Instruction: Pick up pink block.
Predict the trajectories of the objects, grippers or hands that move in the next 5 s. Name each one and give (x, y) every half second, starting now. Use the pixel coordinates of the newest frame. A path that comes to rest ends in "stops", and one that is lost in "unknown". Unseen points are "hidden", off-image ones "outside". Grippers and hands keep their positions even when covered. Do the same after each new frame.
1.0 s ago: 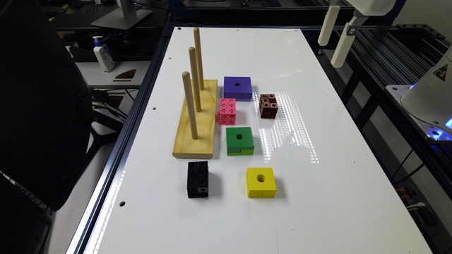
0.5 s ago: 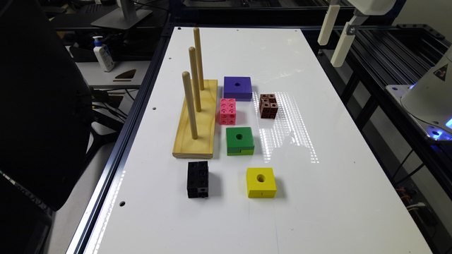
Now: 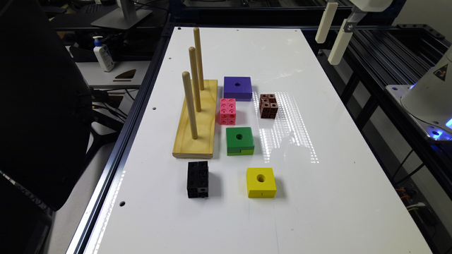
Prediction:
gripper: (325, 48) (315, 48) (295, 49) (289, 49) (280, 48) (267, 50) (258, 51) (249, 53) (247, 60) (243, 71) (239, 70)

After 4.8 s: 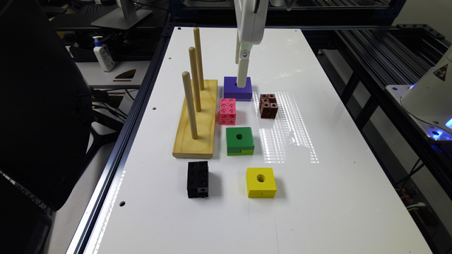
pink block: (227, 111) (227, 111) (227, 111) (227, 111) (227, 111) (227, 111) (227, 112) (228, 112) (228, 111) (229, 101) (229, 95)
gripper: (241, 70) (238, 74) (233, 87) (231, 96) (230, 105) (227, 105) (226, 111) (225, 114) (225, 113) (224, 103) (224, 92)

